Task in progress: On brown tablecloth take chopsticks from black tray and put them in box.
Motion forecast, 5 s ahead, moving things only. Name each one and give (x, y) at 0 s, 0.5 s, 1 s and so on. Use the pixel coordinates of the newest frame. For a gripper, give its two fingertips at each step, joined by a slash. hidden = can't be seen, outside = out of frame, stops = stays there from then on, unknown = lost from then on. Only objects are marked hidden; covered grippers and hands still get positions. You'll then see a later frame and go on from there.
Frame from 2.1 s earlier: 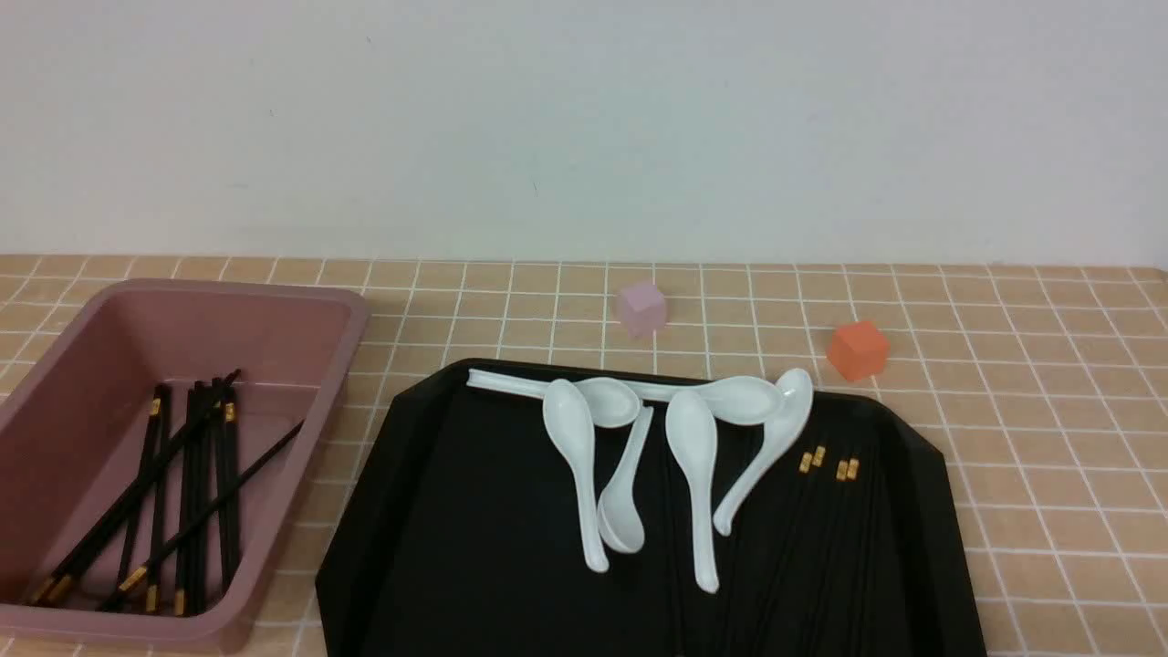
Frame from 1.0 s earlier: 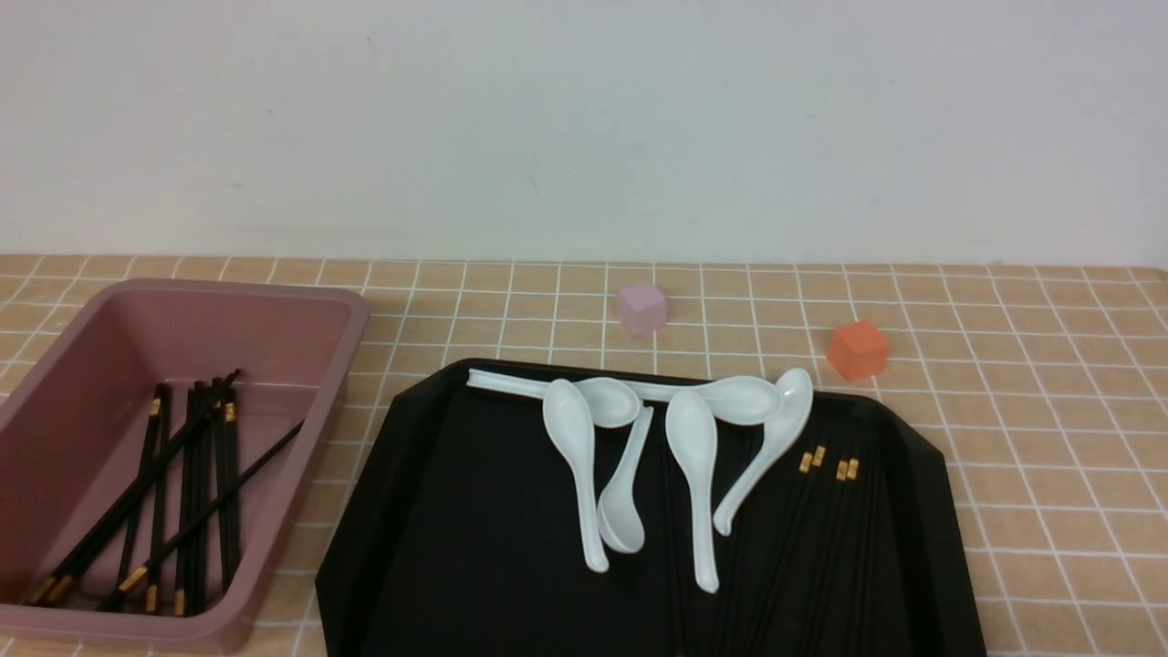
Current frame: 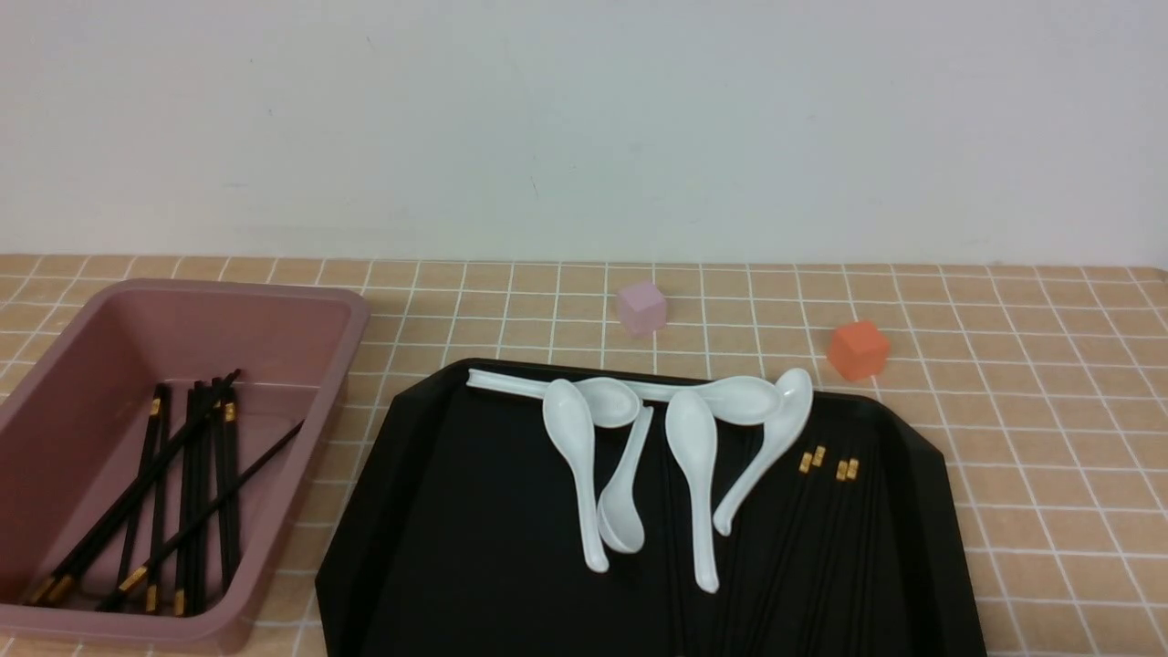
black chopstick with gold band: (673, 577) (673, 577) (673, 577) (673, 577) (673, 577) (673, 577) (673, 577) (680, 565) (695, 537) (414, 288) (201, 335)
robot's right gripper: outside outside outside (666, 637)/(698, 630) (639, 628)/(686, 619) (649, 638)/(695, 628) (655, 641)/(700, 636) (670, 645)/(692, 643) (686, 629)/(709, 626) (408, 394)/(435, 395) (123, 420)/(148, 424)

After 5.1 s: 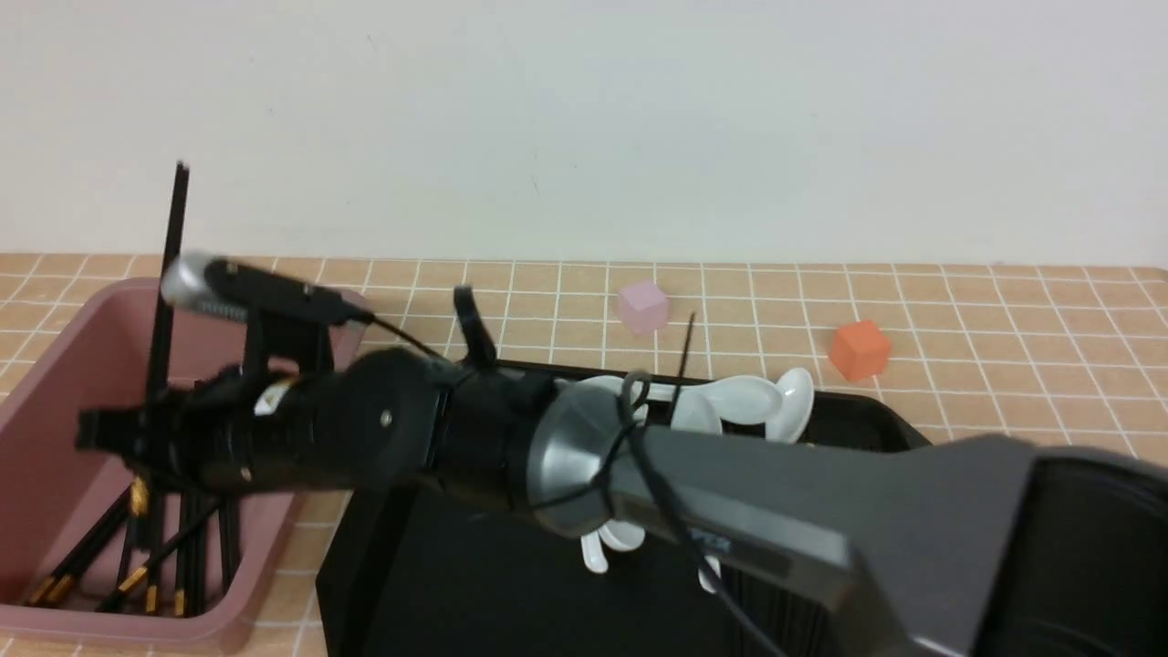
black chopstick with gold band: (159, 345) (197, 451) (212, 493) stops
robot's right gripper: (132, 445)/(160, 448) (155, 461)/(211, 462) (598, 216)/(598, 216) outside outside outside outside outside outside stops

